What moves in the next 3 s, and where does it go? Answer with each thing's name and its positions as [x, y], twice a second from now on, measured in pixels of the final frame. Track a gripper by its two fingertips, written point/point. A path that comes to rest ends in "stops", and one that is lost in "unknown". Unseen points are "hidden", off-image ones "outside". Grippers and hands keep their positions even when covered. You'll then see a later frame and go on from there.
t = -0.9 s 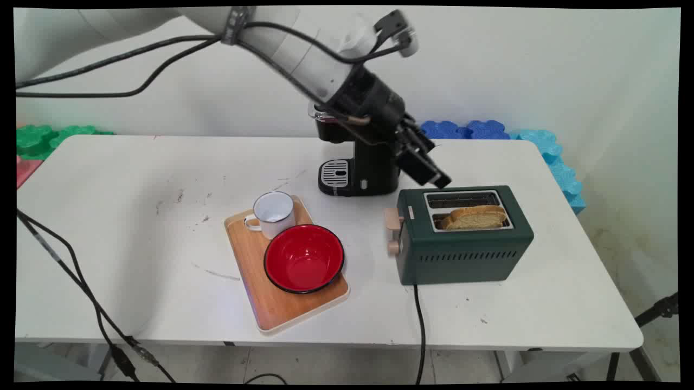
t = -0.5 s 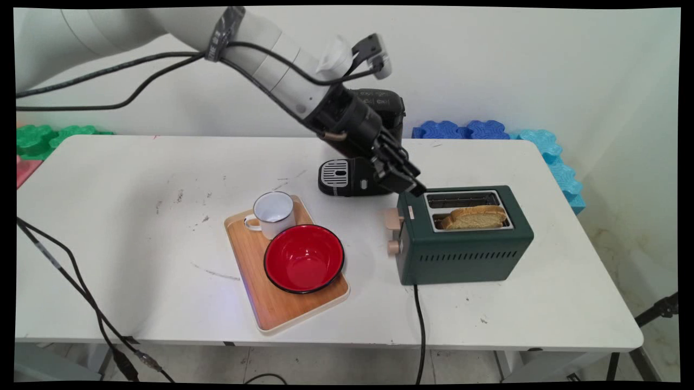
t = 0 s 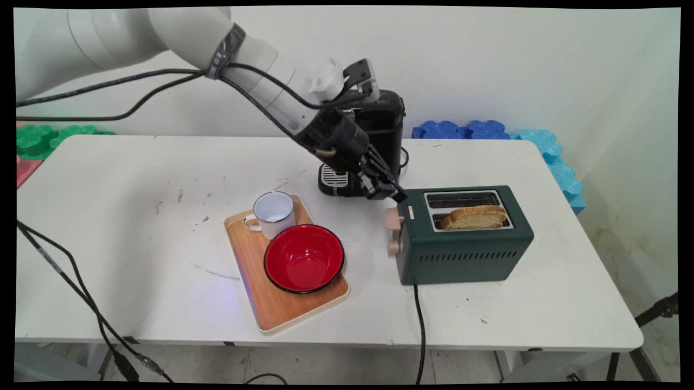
beige toaster lever: [391, 219] [391, 219] [392, 222] [393, 227] [392, 235] stops
black robot gripper: [399, 202]/[406, 196] [399, 213]/[405, 207] [396, 219]/[402, 214] [394, 224]/[399, 219] [390, 231]/[395, 225] [390, 234]/[396, 229] [391, 236]/[397, 231]

